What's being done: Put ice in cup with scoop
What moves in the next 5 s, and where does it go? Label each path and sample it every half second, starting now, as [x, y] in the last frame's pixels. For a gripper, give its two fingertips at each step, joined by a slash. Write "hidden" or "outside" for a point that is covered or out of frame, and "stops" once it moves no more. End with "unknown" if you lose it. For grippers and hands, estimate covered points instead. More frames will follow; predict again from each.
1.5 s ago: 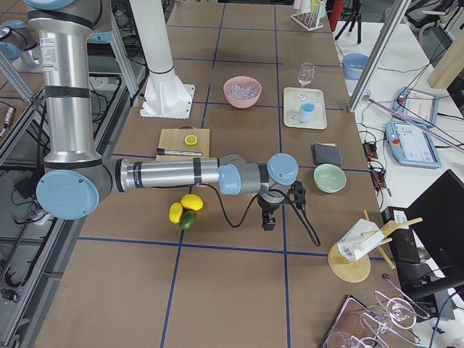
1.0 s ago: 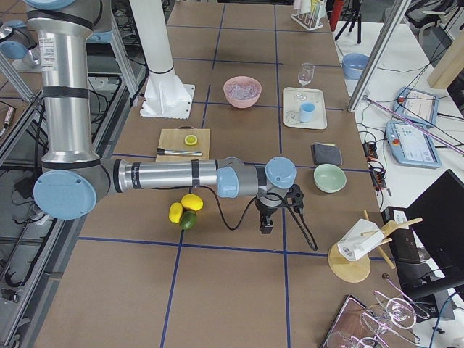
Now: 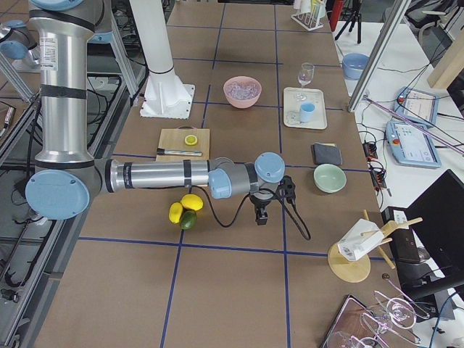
metal scoop: hidden hidden hidden [248, 180] [248, 180] [248, 180] [248, 180] [248, 176] [247, 167] [248, 149] [249, 122]
robot's left gripper: outside outside outside outside outside outside outside outside outside outside [272, 6]/[264, 9]
robot's right gripper: [254, 196]/[258, 218] [242, 170]/[243, 191] [230, 165]/[231, 184] [224, 168]/[225, 187] [221, 169]/[222, 187] [220, 169]/[221, 186] [223, 170]/[224, 186] [224, 176]/[225, 184] [225, 174]/[225, 178] [225, 156]/[226, 160] [227, 130]/[229, 134]

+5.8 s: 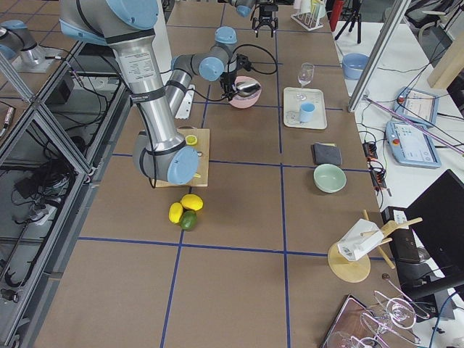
robot's left gripper: [271, 37]/[258, 37] [266, 62]/[252, 61] [262, 71]/[247, 70] [259, 73]/[244, 72] stops
robot's right gripper: [228, 98]/[230, 101] [226, 96]/[229, 98] [223, 96]/[227, 98] [224, 95]/[228, 96] [225, 93]/[229, 94] [227, 92]/[231, 93] [229, 90]/[233, 91] [230, 90]/[233, 91] [231, 90]/[235, 91] [228, 93]/[232, 93] [226, 96]/[230, 97]

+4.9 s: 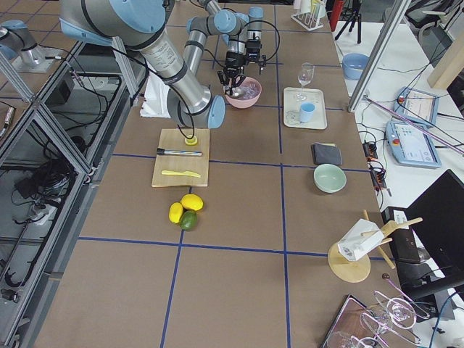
metal scoop: [237, 92] [238, 93] [238, 95] [239, 96] [240, 97] [242, 96] [243, 95] [244, 94] [243, 93] [244, 92] [257, 93]
robot's right gripper: [226, 95]/[230, 96] [228, 100]/[232, 101] [228, 105]/[232, 106] [228, 108]/[232, 109] [228, 112]/[232, 113] [229, 112]/[233, 113] [232, 111]/[235, 113] [232, 111]/[236, 112] [231, 110]/[235, 111] [231, 108]/[234, 109] [237, 106]/[240, 108]

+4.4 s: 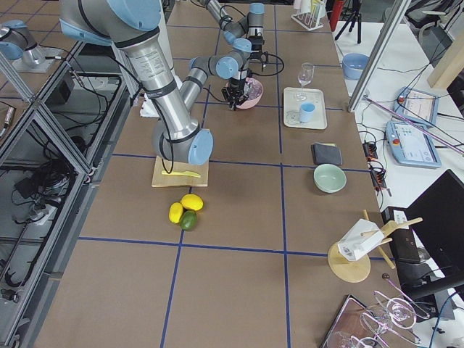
metal scoop: [241, 92] [254, 93] [267, 93] [278, 95] [287, 99] [293, 103] [295, 105] [296, 106] stops
robot's right gripper: [231, 109]/[234, 110] [234, 107]/[238, 109] [246, 107]/[249, 109] [258, 106]/[261, 109] [267, 108]/[270, 110] [272, 111]/[275, 113] [277, 116]/[280, 118] [279, 113]/[282, 116] [281, 112]/[284, 114] [283, 109]/[287, 111] [285, 107]/[289, 109]

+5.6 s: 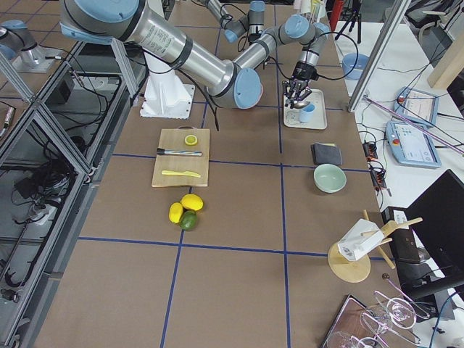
metal scoop: [299, 104] [299, 104] [297, 107] [288, 118] [278, 131] [268, 144] [259, 157] [253, 166] [250, 168] [248, 170] [247, 172]
robot's right gripper: [286, 107]/[290, 109] [286, 108]/[290, 109] [284, 110]/[287, 111] [277, 122]/[280, 124] [258, 133]/[260, 136] [242, 148]/[242, 151] [232, 165]/[232, 169] [228, 170]/[228, 174] [224, 171]/[224, 175] [222, 172]/[222, 176] [221, 173]/[221, 176]

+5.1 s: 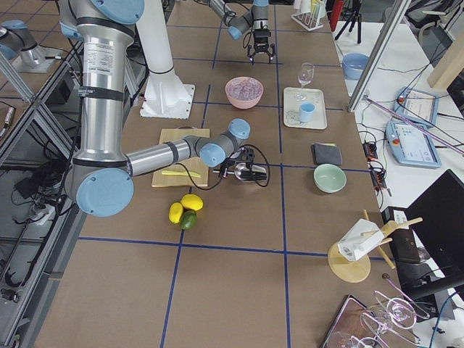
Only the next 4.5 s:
robot's left gripper: [269, 66]/[254, 66] [269, 66]/[254, 66] [269, 65]/[254, 66] [270, 65]/[255, 65] [275, 52]/[260, 54] [284, 27]/[272, 32] [284, 8]/[275, 16] [280, 6]/[271, 14] [275, 2]/[268, 9] [267, 2]/[263, 7]
robot's right gripper: [221, 173]/[221, 177] [221, 174]/[221, 178] [222, 171]/[221, 179] [223, 163]/[222, 179] [235, 157]/[233, 174] [247, 167]/[246, 186] [254, 185]/[256, 205] [258, 191]/[262, 212] stops

